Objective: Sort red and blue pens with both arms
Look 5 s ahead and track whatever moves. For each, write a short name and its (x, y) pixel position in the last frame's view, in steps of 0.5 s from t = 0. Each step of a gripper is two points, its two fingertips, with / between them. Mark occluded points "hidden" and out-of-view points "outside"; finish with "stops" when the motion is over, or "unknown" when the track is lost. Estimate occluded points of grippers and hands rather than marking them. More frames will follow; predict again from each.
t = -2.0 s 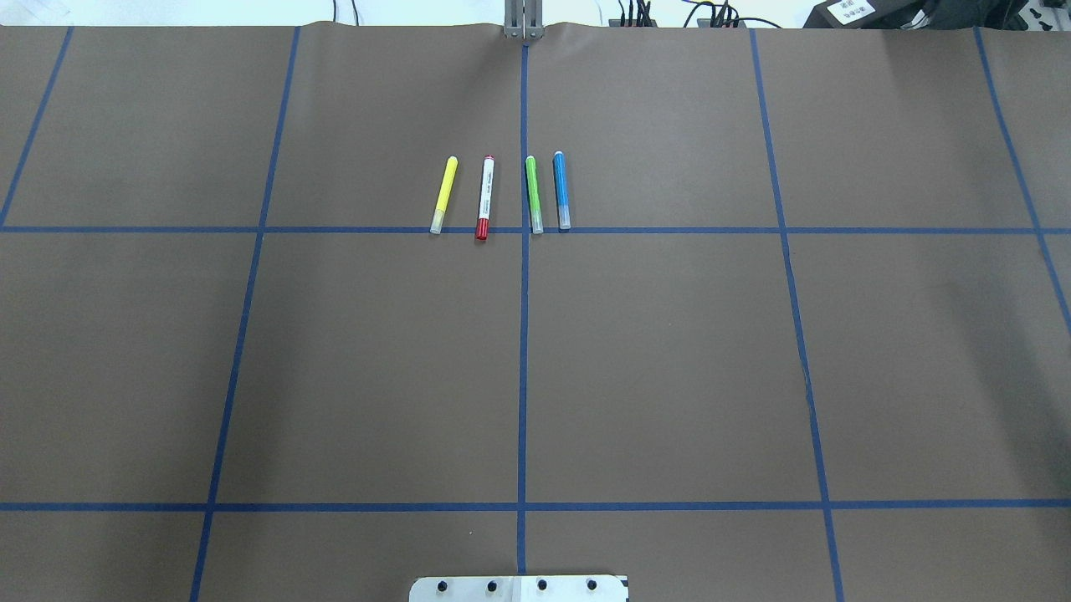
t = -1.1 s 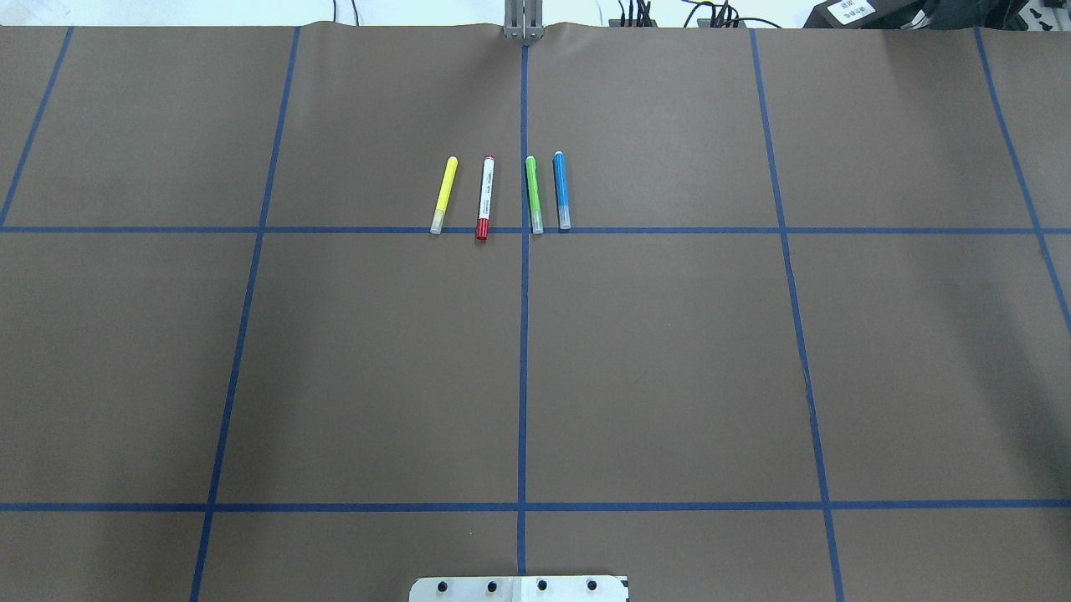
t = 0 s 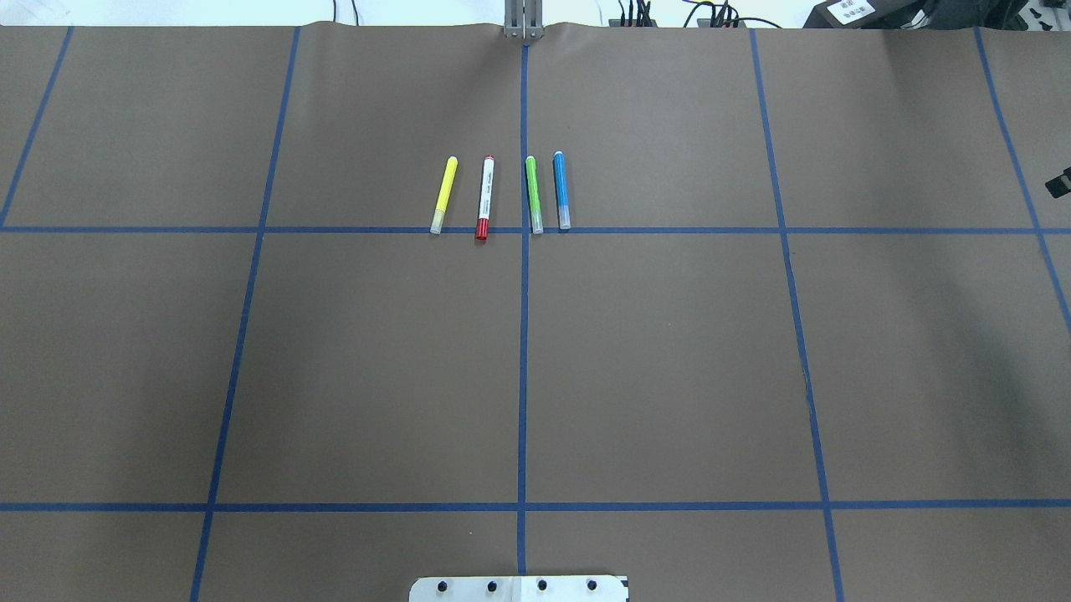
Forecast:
robot's left gripper: outside outside/(23, 169) (166, 171)/(223, 181) (308, 200)/(367, 203) (397, 202)/(456, 196) (447, 201)/(505, 195) (453, 218)/(502, 220) (462, 227)/(503, 229) (461, 231)/(497, 233) (464, 239)/(498, 241) (470, 239)/(497, 241)
robot's right gripper: (1052, 191)/outside (943, 168)/(996, 146) (810, 171)/(870, 162) (746, 177)/(807, 175) (736, 179)/(797, 180) stops

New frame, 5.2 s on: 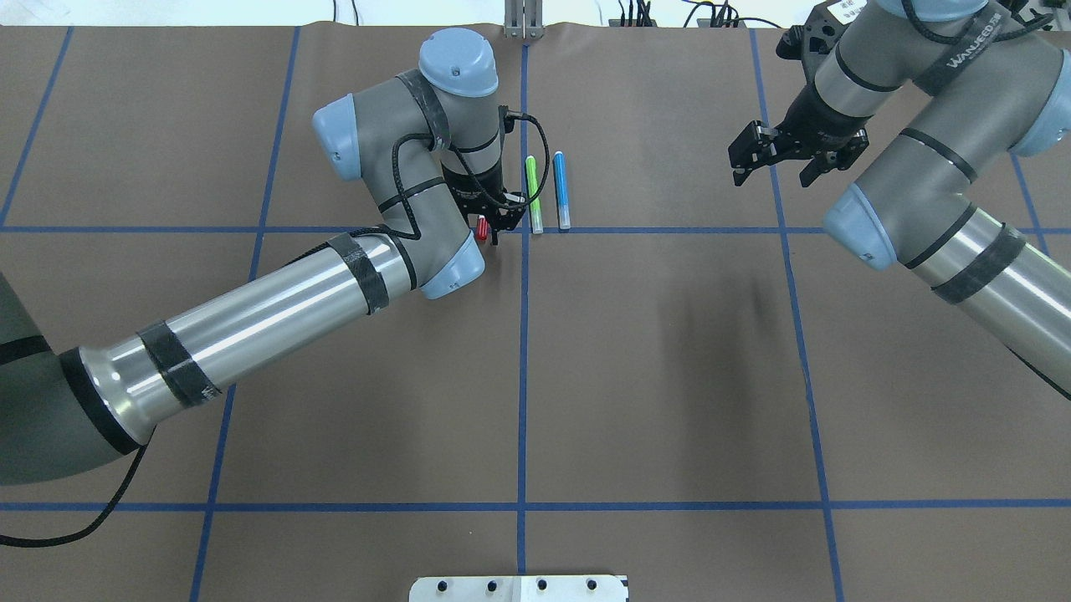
white marker with red cap: (485, 197) (485, 197) (483, 197) (485, 194) (490, 188) (358, 217) (214, 249) (100, 274) hidden hidden hidden
robot's left gripper: (470, 238)/(496, 240) (471, 236)/(495, 238) (474, 235)/(493, 237) (480, 236)/(491, 237) (490, 227)/(501, 228) (435, 246)/(448, 248) (260, 287)/(274, 293) outside outside outside outside

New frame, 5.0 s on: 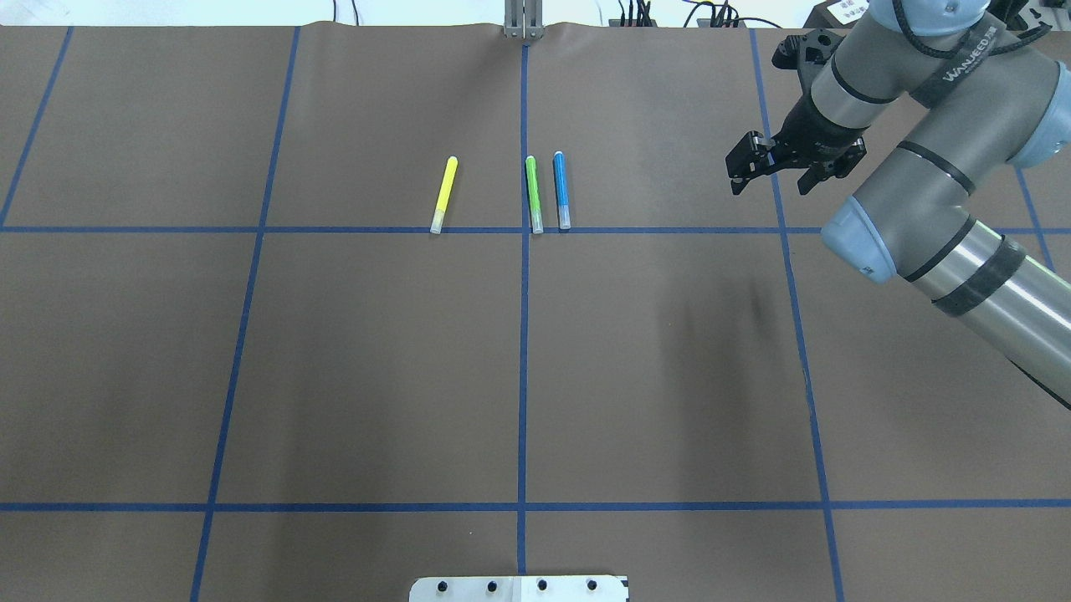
robot's right gripper: (735, 193)/(796, 193) (734, 203)/(794, 202) (735, 209)/(795, 207) (733, 211)/(793, 210) (732, 212)/(792, 210) (734, 213)/(794, 211) (734, 214)/(794, 212) (736, 211)/(797, 209) (736, 209)/(797, 207) (732, 210)/(792, 207) (695, 197)/(756, 200)

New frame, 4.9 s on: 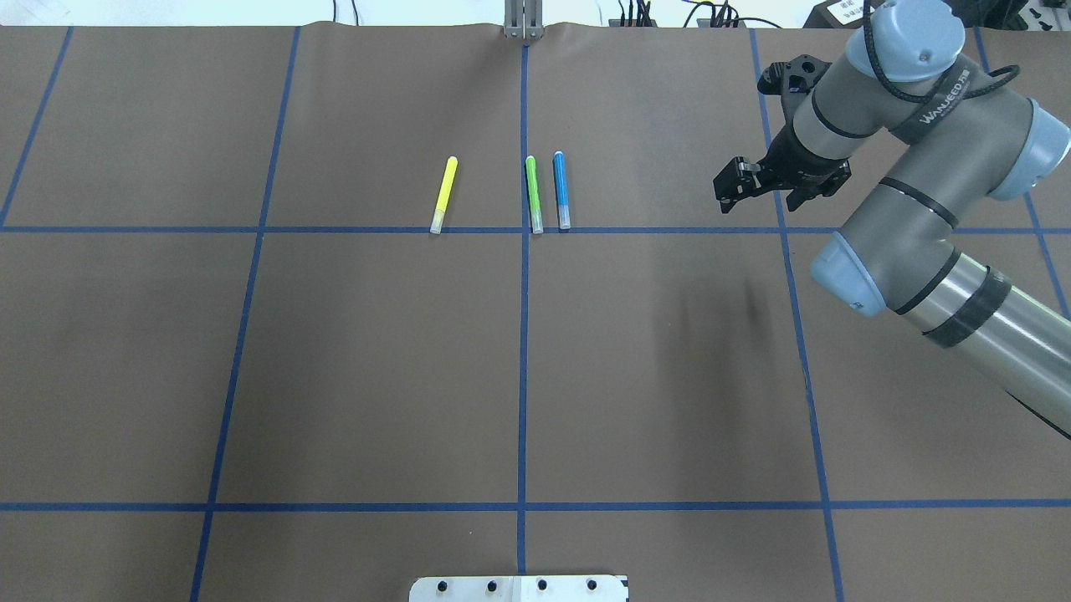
robot's right gripper: (708, 202)/(769, 202) (638, 189)/(698, 199) (574, 196)/(632, 208) (566, 203)/(610, 211) (558, 209)/(593, 214) (555, 219)/(583, 223) (557, 221)/(581, 225) (557, 226)/(578, 229) stops

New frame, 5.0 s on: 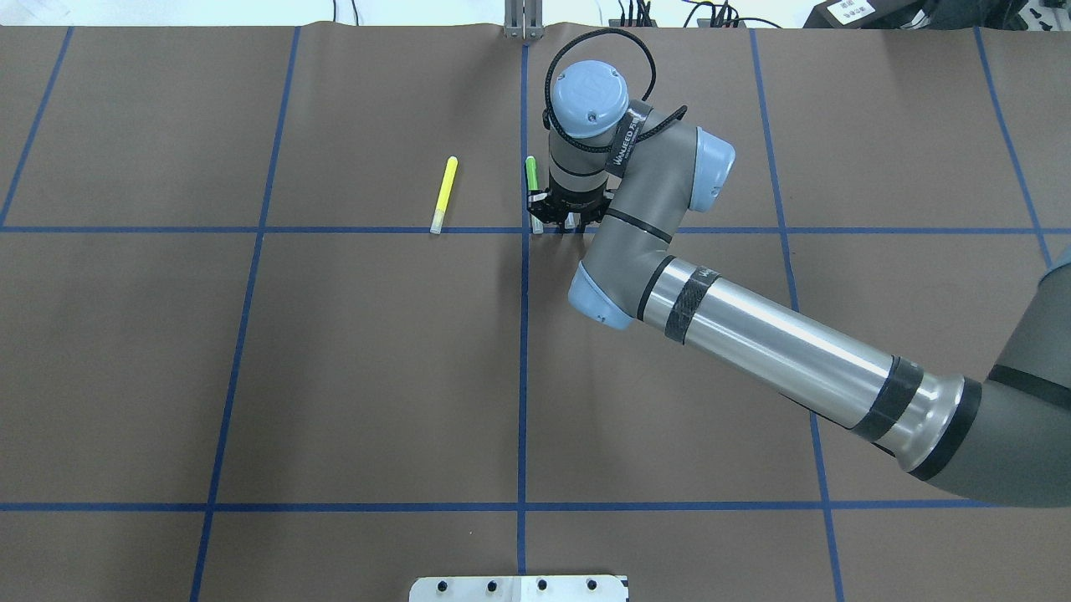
blue pen: (569, 189) (569, 189) (583, 178) (598, 167) (649, 165) (748, 178) (903, 234) (1041, 279) hidden hidden hidden
robot's right gripper: (563, 229)/(581, 228) (566, 228)/(579, 228) (569, 220)/(579, 220) (581, 203)/(591, 203) (639, 201)/(650, 200) (760, 226)/(772, 224) (933, 286)/(945, 281) outside outside outside outside

